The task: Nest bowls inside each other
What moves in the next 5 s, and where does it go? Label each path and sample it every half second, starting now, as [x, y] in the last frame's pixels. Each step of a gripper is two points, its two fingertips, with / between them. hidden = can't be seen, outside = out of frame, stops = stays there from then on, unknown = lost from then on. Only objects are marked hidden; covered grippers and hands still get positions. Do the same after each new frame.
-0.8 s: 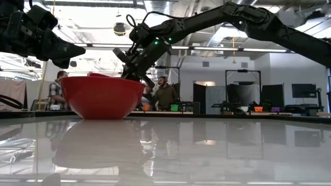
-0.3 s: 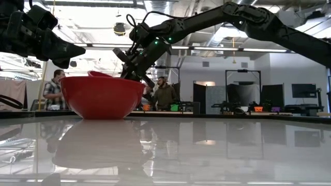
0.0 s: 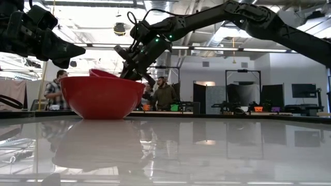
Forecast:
right gripper: [116, 86]/[118, 88] [114, 81]/[123, 88] [117, 63]/[122, 68] [129, 47]/[131, 49] [147, 33]/[149, 36] [167, 28]/[169, 30] [195, 30]/[197, 33] [222, 32]/[223, 35] [236, 30]/[237, 33] [245, 28]/[246, 30] [249, 39]/[249, 41]

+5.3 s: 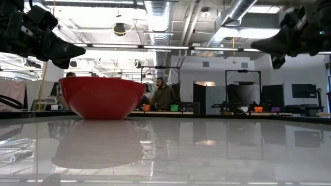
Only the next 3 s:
right gripper: [251, 44]/[251, 47] [254, 48]/[255, 50] [255, 54]/[255, 57] [255, 59]/[255, 63] stops

